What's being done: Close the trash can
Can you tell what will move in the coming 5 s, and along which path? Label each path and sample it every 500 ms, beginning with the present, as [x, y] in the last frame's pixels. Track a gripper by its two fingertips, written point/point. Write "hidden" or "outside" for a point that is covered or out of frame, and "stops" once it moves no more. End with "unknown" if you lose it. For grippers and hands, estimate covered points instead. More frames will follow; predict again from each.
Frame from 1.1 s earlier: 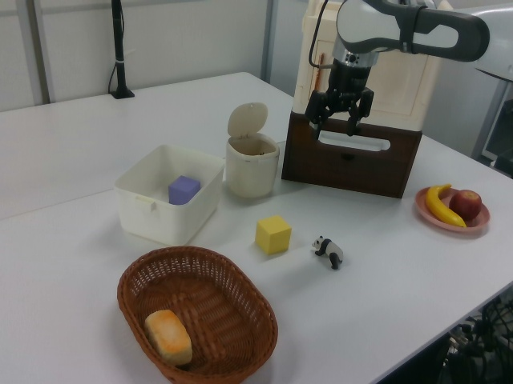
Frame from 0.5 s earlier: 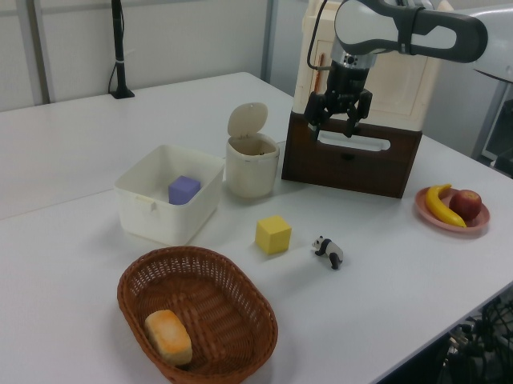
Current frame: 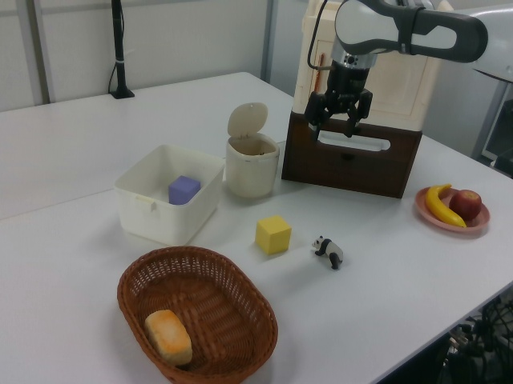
gripper: [346, 136]/[314, 139] [346, 136]/[314, 139] [346, 136]/[314, 140] [340, 144]/[309, 148] [313, 135]/[297, 137] [280, 107]/[274, 107] [261, 91]/[254, 92] [256, 94]/[248, 95] [258, 91]/[251, 91] [254, 94]/[254, 94] [253, 99]/[253, 99]

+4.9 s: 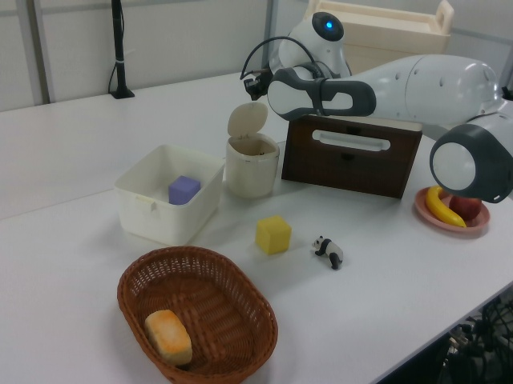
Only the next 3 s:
cream trash can lid: [248, 120] [249, 123] [252, 142] [252, 145] stops
gripper: [254, 97]/[253, 97] [255, 110]/[255, 110] [265, 141]/[264, 141] [265, 146]/[265, 146] [263, 144]/[263, 144] [278, 146]/[276, 147] [321, 138]/[296, 143]

